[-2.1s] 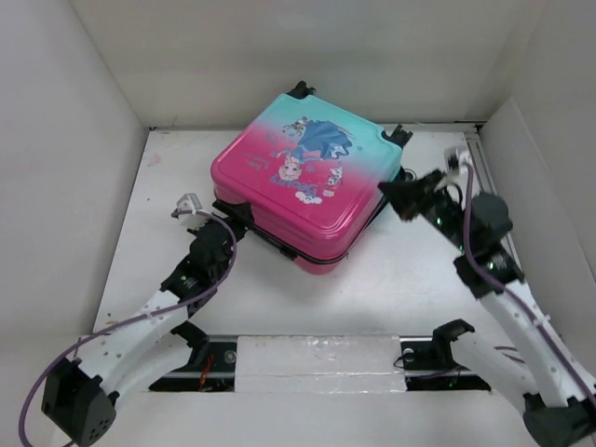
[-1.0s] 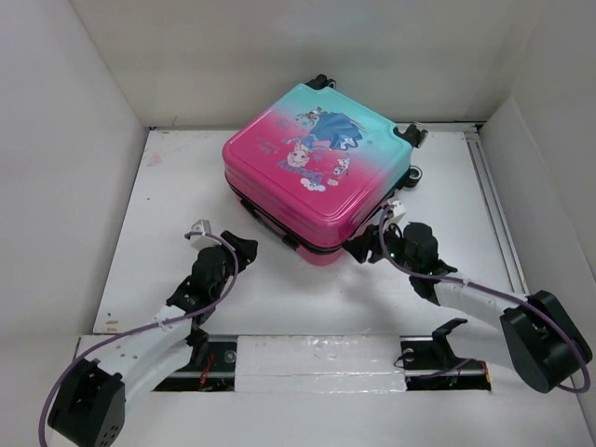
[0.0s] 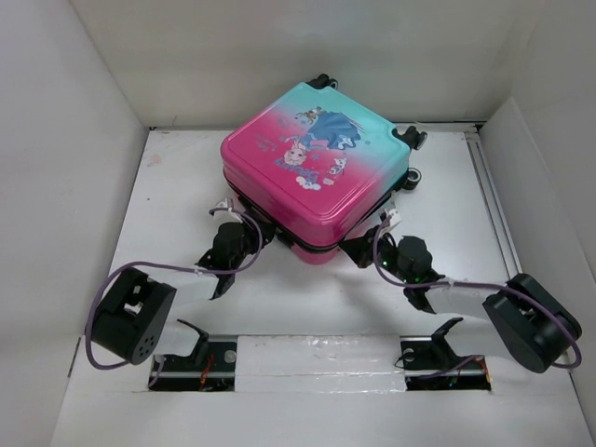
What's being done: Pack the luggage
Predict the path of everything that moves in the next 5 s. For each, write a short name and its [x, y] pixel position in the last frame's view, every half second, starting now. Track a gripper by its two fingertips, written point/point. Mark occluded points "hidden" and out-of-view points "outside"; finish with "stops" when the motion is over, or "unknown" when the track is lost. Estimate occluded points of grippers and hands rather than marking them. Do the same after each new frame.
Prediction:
pink and turquoise suitcase: [317, 170] [326, 168] [332, 170] [331, 171] [329, 171] [334, 178] [335, 180] [334, 180] [321, 185] [314, 187] [314, 188]
robot's left gripper: [264, 230]/[273, 224] [271, 221]/[274, 219] [275, 224]/[278, 222] [274, 226]/[277, 224] [268, 226]/[272, 223] [257, 234]/[280, 224] [206, 146]/[222, 129] [239, 137]/[253, 124] [233, 170]/[246, 157] [210, 204]/[225, 189] [223, 202]/[239, 189]
robot's right gripper: [339, 242]/[339, 242] [341, 246]/[341, 246] [313, 264]/[313, 264] [293, 257]/[293, 257] [283, 252]/[284, 252] [292, 263]/[307, 254] [366, 189]/[366, 189] [422, 191]/[422, 191] [407, 176]/[407, 176] [375, 139]/[375, 139] [363, 135]/[378, 134]

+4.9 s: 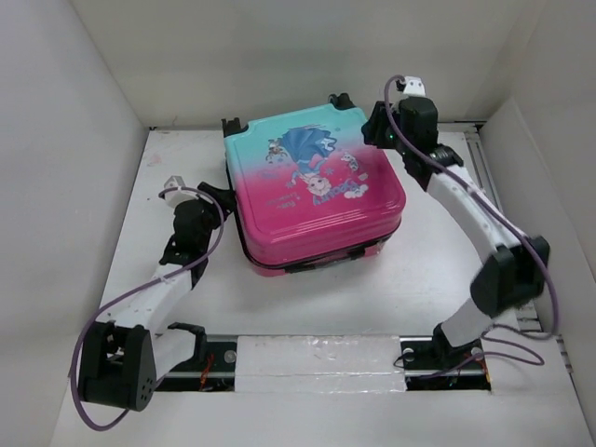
pink and turquoise suitcase: [312, 188] [319, 187] [319, 187] [319, 187] [319, 185] [324, 189] [334, 195] [340, 195] [345, 193] stops
robot's left gripper: [217, 205]/[232, 191] [220, 190]/[235, 178] [231, 232]/[237, 228] [238, 240]/[245, 238] [242, 238]/[250, 237] [242, 241]/[249, 239] [253, 248]/[261, 247] [264, 254]/[273, 252] [236, 233]/[264, 218] [249, 143]/[267, 122] [261, 145]/[269, 121]
robot's right gripper: [364, 128]/[378, 129] [388, 226]/[389, 226] [381, 247]/[388, 248] [378, 240]/[391, 240] [384, 236]/[386, 236] [374, 248]/[374, 248] [351, 268]/[351, 268] [283, 285]/[283, 285] [287, 282]/[287, 282] [296, 290]/[296, 290] [296, 290]/[296, 290]

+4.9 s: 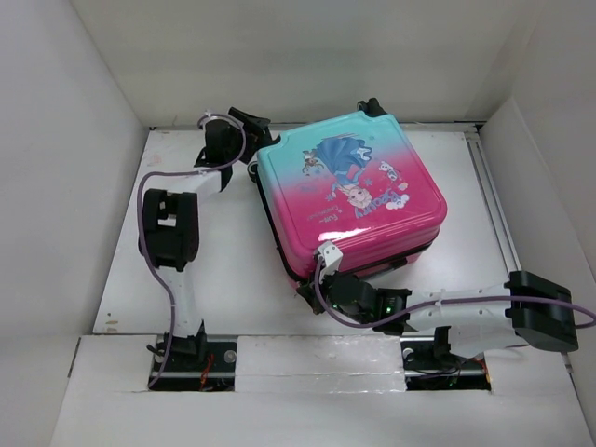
pink and turquoise suitcase: [347, 195] [352, 196] [325, 183] [313, 180] [315, 176] [320, 168] [348, 167] [364, 172] [366, 175] [367, 175] [355, 176]
robot's left gripper: [257, 145]/[268, 121] [267, 137]/[268, 122] [218, 167]/[219, 156] [204, 209]/[210, 199] [213, 215]/[221, 206] [221, 205]/[228, 197] [263, 213]/[274, 207] [278, 209]/[306, 202] [237, 138]/[253, 118] [260, 139]/[269, 124] [262, 138]/[266, 127]
robot's right gripper: [296, 290]/[296, 290] [303, 292]/[303, 292] [337, 274]/[337, 274] [344, 263]/[344, 263] [315, 256]/[315, 256] [259, 239]/[259, 239] [291, 241]/[291, 241] [331, 262]/[331, 262] [334, 265]/[334, 265] stops

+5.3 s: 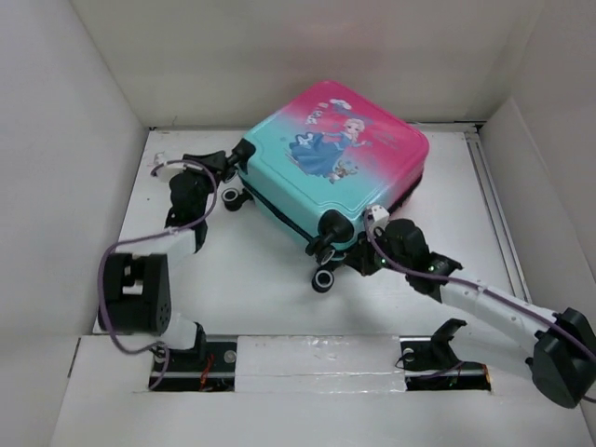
pink and turquoise suitcase: [332, 176] [303, 166] [317, 166] [337, 161] [346, 157] [347, 150] [336, 144] stops
robot's left gripper: [220, 164]/[225, 153] [213, 206]/[220, 196] [220, 201]/[228, 190] [273, 214]/[283, 209] [297, 219]/[308, 215] [302, 206]/[313, 201] [313, 208]/[320, 205] [287, 192]/[301, 190] [241, 228]/[258, 220] [255, 225]/[272, 220] [260, 225]/[275, 221]
robot's right gripper: [344, 257]/[344, 257] [346, 239]/[346, 239] [329, 232]/[329, 232] [325, 230]/[325, 230] [300, 241]/[300, 241] [286, 223]/[286, 223] [267, 210]/[270, 213] [290, 270]/[298, 270] [268, 182]/[298, 176] [271, 203]/[301, 194] [277, 197]/[296, 192]

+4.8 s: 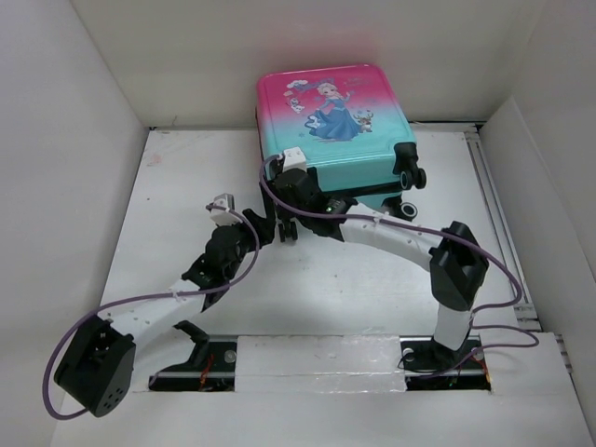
pink and turquoise suitcase: [336, 144] [343, 145] [347, 149] [349, 150] [350, 149] [351, 150] [352, 157] [349, 161] [327, 182] [312, 195] [303, 200]
robot's left gripper: [257, 224]/[272, 220] [263, 222]/[278, 219] [293, 226]/[304, 228] [298, 217]/[308, 219] [306, 216]/[312, 217] [312, 217]/[315, 217] [297, 211]/[299, 211] [278, 213]/[289, 212] [219, 201]/[246, 187] [207, 210]/[231, 198] [212, 215]/[236, 207]
robot's right gripper: [271, 200]/[302, 192] [293, 204]/[310, 200] [315, 219]/[332, 214] [316, 222]/[332, 217] [317, 222]/[333, 217] [320, 222]/[336, 217] [331, 232]/[346, 227] [324, 245]/[339, 238] [297, 264]/[311, 254] [257, 302]/[281, 274] [316, 267]/[342, 244]

